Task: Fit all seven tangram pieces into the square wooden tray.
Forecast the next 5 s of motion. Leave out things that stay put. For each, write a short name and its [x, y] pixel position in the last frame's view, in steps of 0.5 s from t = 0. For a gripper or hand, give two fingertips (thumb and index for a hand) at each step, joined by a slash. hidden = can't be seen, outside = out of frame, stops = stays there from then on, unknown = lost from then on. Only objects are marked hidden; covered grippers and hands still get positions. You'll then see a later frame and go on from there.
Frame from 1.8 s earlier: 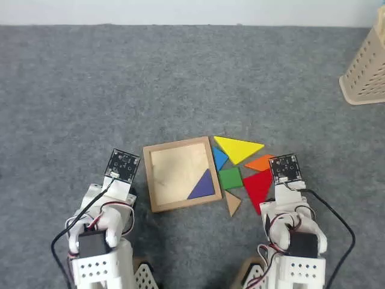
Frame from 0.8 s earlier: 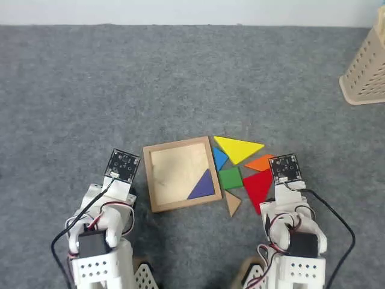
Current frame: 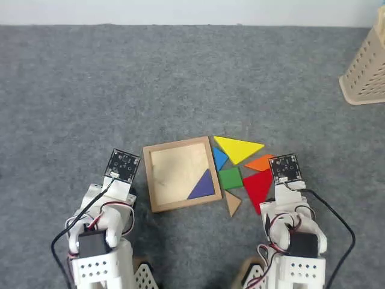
square wooden tray: [182, 174] [182, 174] [182, 174] [182, 174] [182, 174] [182, 174] [182, 174] [182, 174] [182, 174] [179, 183] [174, 198]
purple triangle: [203, 187] [203, 187] [203, 187] [203, 187] [203, 187] [203, 187] [203, 187] [203, 187] [203, 187] [201, 195] [197, 209]
left gripper: [122, 191]/[129, 194] [122, 191]/[129, 194] [122, 191]/[129, 194] [122, 191]/[129, 194] [122, 191]/[129, 194] [122, 191]/[129, 194] [122, 191]/[129, 194] [93, 205]/[99, 205] [63, 218]/[70, 216] [50, 224]/[57, 221] [49, 225]/[55, 223]
right gripper: [277, 197]/[284, 196] [276, 190]/[283, 189] [270, 176]/[277, 175] [257, 152]/[265, 151] [254, 158]/[262, 157] [203, 161]/[211, 157] [238, 144]/[247, 142] [253, 165]/[261, 163] [267, 186]/[275, 183] [273, 194]/[280, 191] [273, 194]/[280, 191]
human hand: outside outside outside outside outside outside outside outside [188, 200]/[174, 189] [189, 206]/[175, 195] [192, 215]/[178, 205]

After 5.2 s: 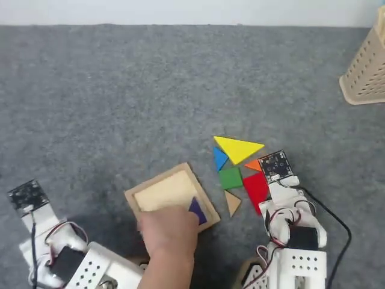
square wooden tray: [173, 204] [180, 174] [191, 152] [210, 156] [210, 156] [210, 156] [210, 156] [210, 156] [210, 156] [210, 156] [213, 154]
purple triangle: [195, 214] [165, 195] [141, 180] [141, 180] [141, 180] [141, 180] [141, 180] hidden hidden hidden hidden
left gripper: [48, 226]/[55, 223] [48, 226]/[55, 223] [48, 226]/[55, 223] [48, 226]/[55, 223] [49, 225]/[55, 223] [66, 217]/[73, 215] [130, 192]/[136, 195] [140, 193]/[146, 197] [144, 193]/[150, 197] stops
right gripper: [273, 194]/[280, 191] [273, 194]/[280, 191] [273, 194]/[280, 191] [273, 194]/[280, 191] [273, 194]/[280, 192] [272, 195]/[279, 192] [274, 192]/[281, 189] [273, 180]/[280, 177] [258, 144]/[268, 141] [241, 138]/[256, 134] [238, 137]/[250, 134]
human hand: [194, 219]/[179, 209] [190, 194]/[173, 181] [161, 178]/[142, 158] [53, 191]/[43, 152] outside outside outside outside outside outside outside

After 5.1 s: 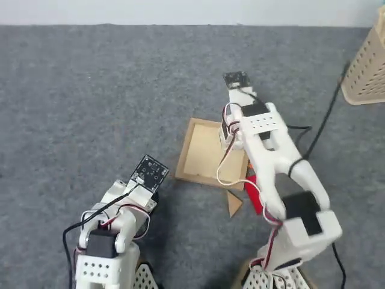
square wooden tray: [214, 154] [213, 154] [210, 157] [197, 169] [189, 171] [186, 173] stops
large red triangle: [258, 188] [258, 188] [258, 188] [258, 188] [258, 188] [258, 188] [258, 188] [261, 186] [275, 179] [284, 175] [285, 173]
right gripper: [238, 137]/[249, 134] [239, 138]/[247, 136] [237, 140]/[246, 138] [224, 145]/[233, 142] [220, 142]/[231, 138] [235, 148]/[247, 145] [248, 167]/[261, 164] [249, 176]/[266, 173] [263, 172]/[282, 171] [270, 167]/[291, 168] [268, 167]/[291, 168]

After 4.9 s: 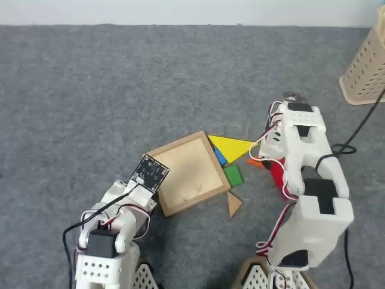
large red triangle: [285, 173] [285, 173] [276, 163] [265, 151] [210, 128] [196, 119] stops
right gripper: [268, 166]/[291, 168] [268, 168]/[289, 169] [259, 159]/[279, 158] [248, 148]/[266, 143] [190, 144]/[203, 130] [180, 144]/[191, 127] [191, 123]/[206, 110] [188, 138]/[202, 122] [191, 133]/[205, 118] [190, 124]/[205, 110] [192, 128]/[204, 110]

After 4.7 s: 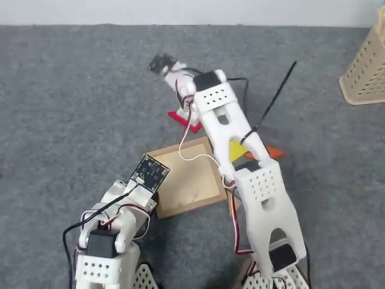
large red triangle: [194, 117] [198, 120] [200, 121] [199, 122] [197, 123] [197, 123] [197, 123] [197, 123] [199, 123] stops
right gripper: [189, 120]/[203, 105] [193, 133]/[205, 113] [195, 140]/[206, 117] [190, 138]/[204, 117] [186, 137]/[202, 117] [184, 135]/[201, 118] [184, 133]/[200, 118] [184, 131]/[200, 116] [186, 128]/[202, 113] [187, 129]/[203, 114] [187, 132]/[202, 117]

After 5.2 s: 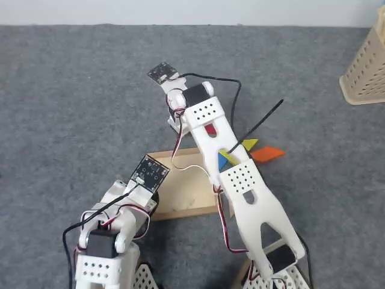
square wooden tray: [183, 184] [183, 184] [183, 184] [183, 184] [183, 184] [183, 183] [183, 182] [186, 178] [188, 173] [191, 167] [194, 160]
large red triangle: [203, 123] [205, 119] hidden hidden hidden [177, 164] [178, 164] [180, 160] [181, 154] [183, 149] [187, 142]
green square: hidden hidden hidden [233, 182] [233, 182] [233, 182] [235, 181] [237, 180] [238, 179] [240, 178] [242, 178]
right gripper: [188, 132]/[202, 117] [188, 126]/[203, 112] [187, 145]/[199, 129] [186, 164]/[194, 147] [179, 172]/[182, 153] [177, 171]/[181, 151] [200, 162]/[210, 147] [208, 160]/[221, 149] [212, 160]/[225, 153] [218, 158]/[231, 155] [234, 152]/[248, 150]

